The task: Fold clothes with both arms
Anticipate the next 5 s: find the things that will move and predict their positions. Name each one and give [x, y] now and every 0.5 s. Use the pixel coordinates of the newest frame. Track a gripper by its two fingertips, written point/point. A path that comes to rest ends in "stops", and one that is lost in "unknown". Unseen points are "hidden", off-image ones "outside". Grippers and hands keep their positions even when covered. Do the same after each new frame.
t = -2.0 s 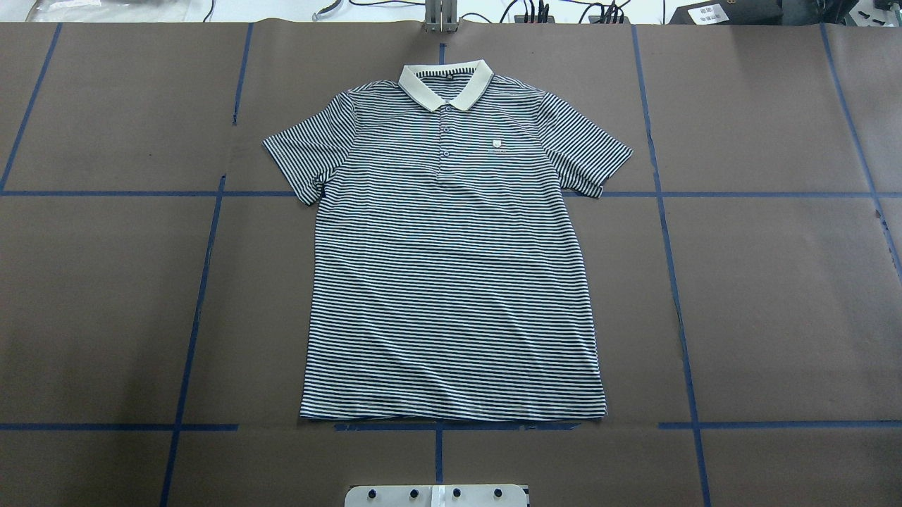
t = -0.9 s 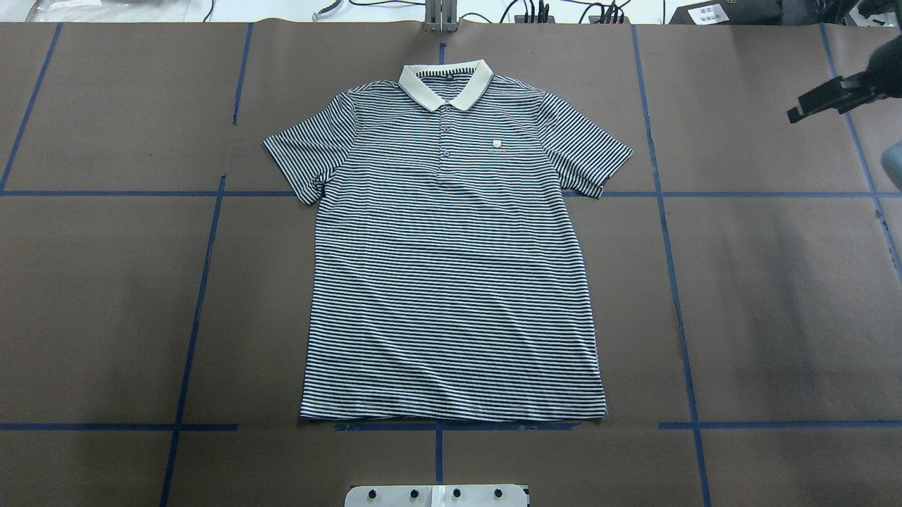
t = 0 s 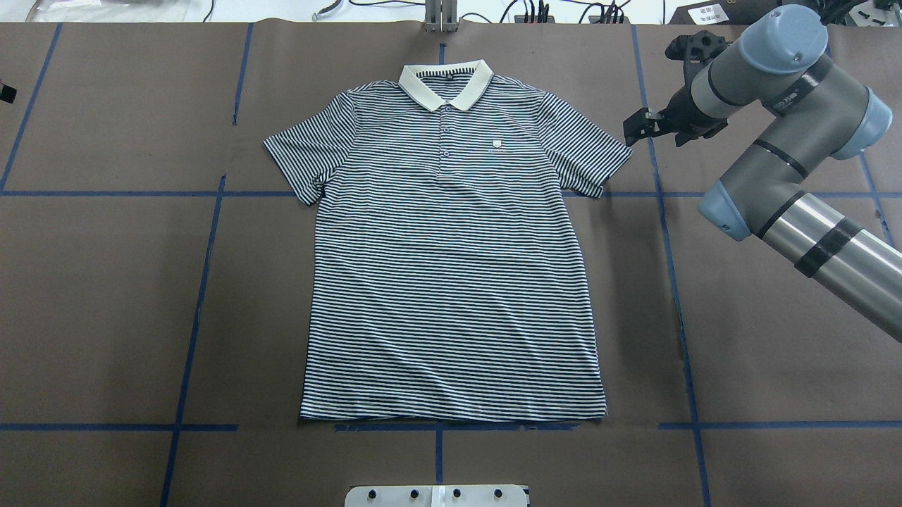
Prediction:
robot's left gripper: outside/[9, 96] [9, 80]/[63, 91] [12, 78]/[65, 89] [12, 75]/[66, 87] [11, 75]/[65, 87] [10, 75]/[64, 86] [9, 74]/[64, 86] [9, 75]/[63, 87] [12, 76]/[66, 85] [64, 79]/[118, 85] [202, 127]/[253, 116]
robot's right gripper: [628, 141]/[674, 140] [609, 146]/[654, 144] [605, 153]/[649, 151] [604, 158]/[644, 155] [610, 158]/[630, 155] [609, 149]/[610, 149] [578, 141]/[580, 141] [522, 131]/[523, 131] [501, 126]/[505, 126] [482, 127]/[519, 125] [499, 134]/[547, 134]

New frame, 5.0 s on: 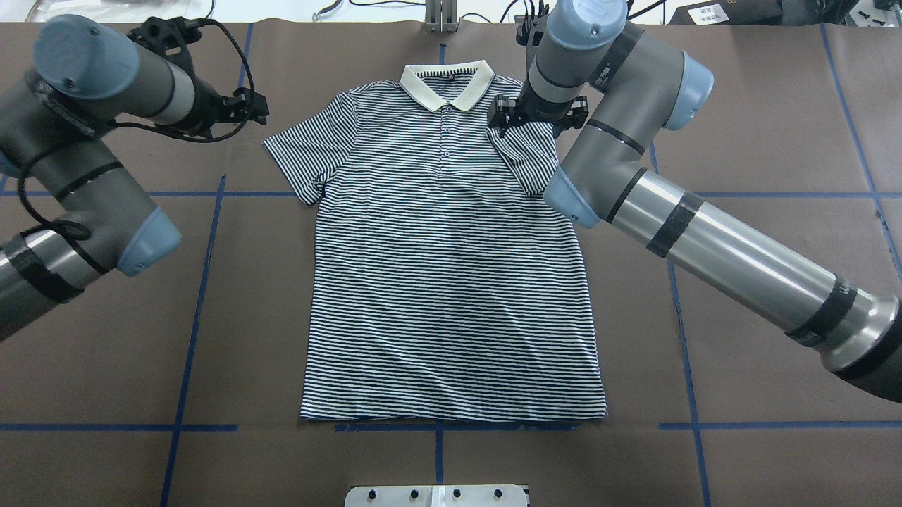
robot's left gripper: [210, 130]/[260, 118] [245, 138]/[291, 124] [251, 141]/[295, 130] [250, 144]/[294, 135] [257, 143]/[291, 137] [277, 139]/[283, 138] [292, 129]/[293, 129] [339, 109]/[340, 109] [388, 117]/[389, 116] [388, 121]/[415, 111] [357, 148]/[405, 134]
robot's right gripper: [503, 133]/[552, 133] [547, 115]/[598, 114] [566, 114]/[617, 114] [568, 113]/[620, 113] [569, 113]/[620, 112] [569, 113]/[621, 113] [571, 115]/[622, 114] [573, 116]/[624, 115] [577, 119]/[627, 118] [577, 119]/[627, 118] [581, 132]/[633, 133]

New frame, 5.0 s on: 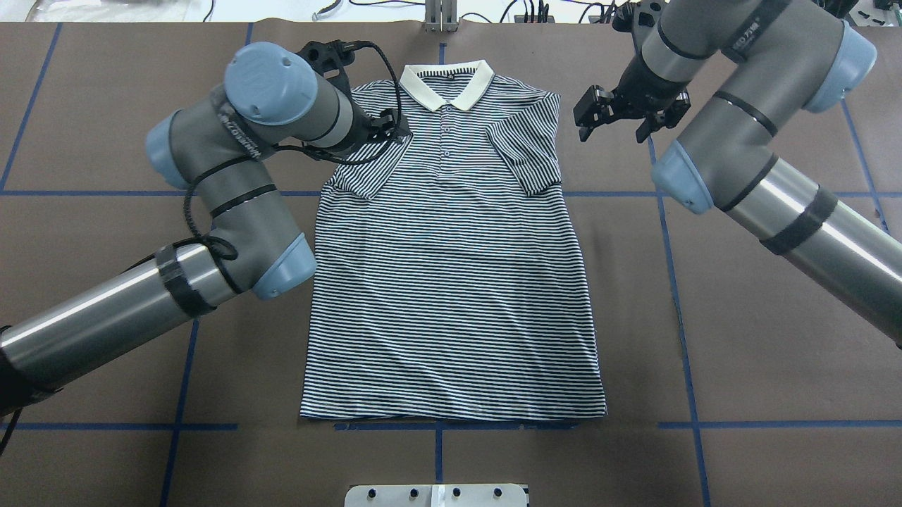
robot's left gripper: [350, 151]/[399, 138] [276, 189]/[333, 182] [253, 196]/[313, 190] [258, 195]/[318, 189] [261, 195]/[321, 189] [264, 193]/[324, 187] [264, 191]/[324, 185] [263, 192]/[323, 186] [263, 232]/[321, 222] [276, 341]/[330, 321] [285, 400]/[336, 377]
robot's right gripper: [583, 138]/[634, 139] [590, 229]/[645, 233] [570, 326]/[626, 333] [567, 373]/[622, 380] [570, 387]/[625, 394] [571, 397]/[625, 403] [582, 406]/[605, 409] [589, 406]/[590, 407] [585, 386]/[586, 386] [581, 361]/[582, 361] [579, 354]/[580, 355]

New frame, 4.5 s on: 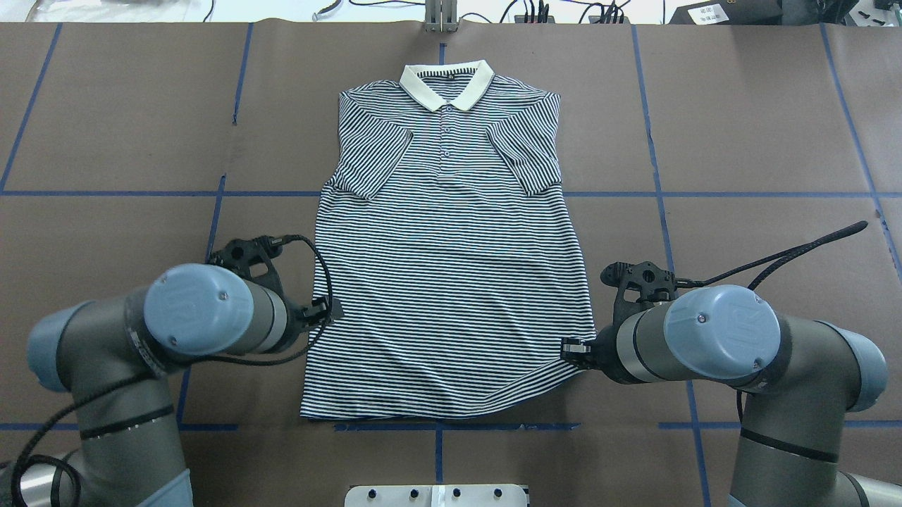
striped polo shirt: [448, 249] [448, 249] [447, 248] [447, 248] [447, 248] [447, 250] [447, 268] [446, 317] [443, 315] [443, 275] [440, 256]
robot's left gripper: [274, 334]/[329, 315] [285, 399]/[336, 376] [283, 408]/[333, 384] [287, 414]/[333, 393] [308, 408]/[320, 403] [314, 405]/[316, 405] [308, 421]/[309, 421] outside [302, 475]/[304, 474] [286, 344]/[287, 343] [285, 251]/[287, 250]
robot's right gripper: [581, 362]/[582, 362] [579, 355]/[580, 355] [579, 352]/[581, 352] [580, 349]/[581, 349] [580, 348]/[581, 348] [581, 352]/[582, 353] [599, 391]/[601, 391] [628, 464]/[629, 464] [614, 407]/[615, 407] [597, 294]/[598, 294] [565, 203]/[566, 203]

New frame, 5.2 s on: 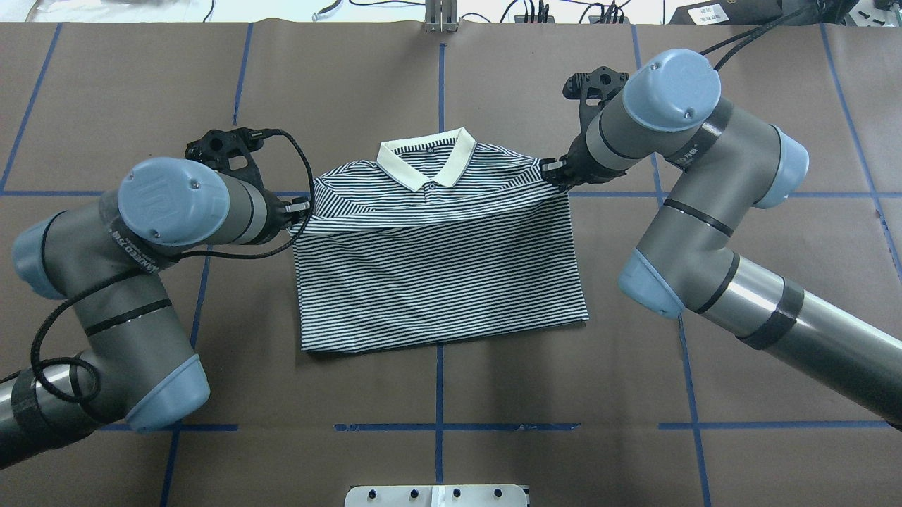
striped polo shirt: [438, 248] [434, 239] stops
robot's left gripper: [287, 223]/[288, 223] [279, 188]/[280, 187] [287, 180]/[289, 179] [293, 178]/[294, 177] [297, 175]/[298, 175] [287, 175]/[316, 167] [285, 183]/[334, 167] [290, 179]/[340, 163] stops
robot's right gripper: [561, 185]/[562, 185] [551, 155]/[551, 155] [550, 140]/[551, 140] [547, 134]/[548, 134] [543, 142]/[545, 142] [531, 144]/[559, 144] [533, 174]/[581, 179] [541, 237]/[589, 249] [534, 265]/[583, 277] [534, 272]/[583, 282] [535, 273]/[583, 283]

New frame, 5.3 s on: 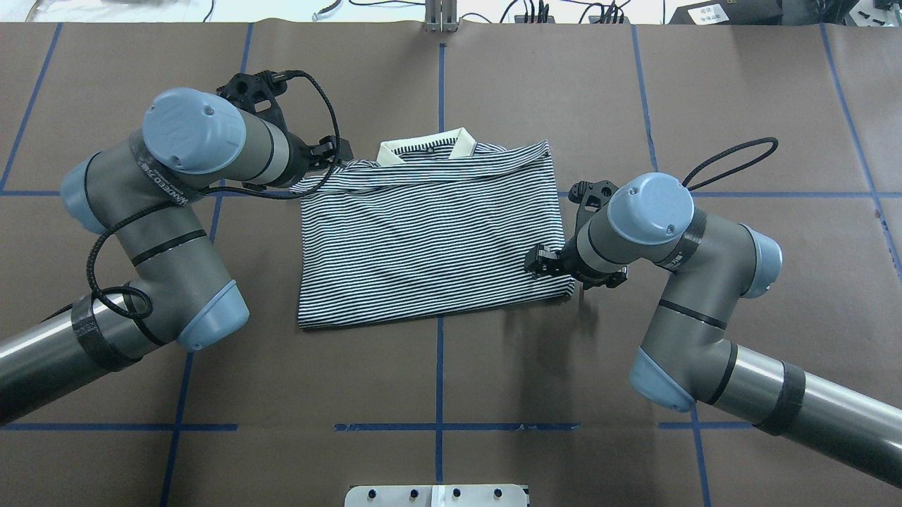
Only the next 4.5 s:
striped polo shirt: [434, 232] [433, 233] [435, 234] [491, 292] [508, 328] [523, 361] stops
robot's left gripper: [292, 178]/[342, 162] [293, 178]/[343, 162] [294, 178]/[344, 161] [296, 176]/[346, 160] [299, 176]/[350, 160] [310, 199]/[360, 181] [342, 314]/[391, 285] [352, 395]/[399, 361] [352, 398]/[397, 365] [352, 389]/[391, 360]
robot's right gripper: [538, 276]/[578, 284] [555, 282]/[558, 282] [568, 292]/[569, 292] [614, 386]/[616, 387] [632, 463]/[634, 463] [595, 419]/[629, 426] [572, 289]/[630, 309] [563, 258]/[619, 278] stops

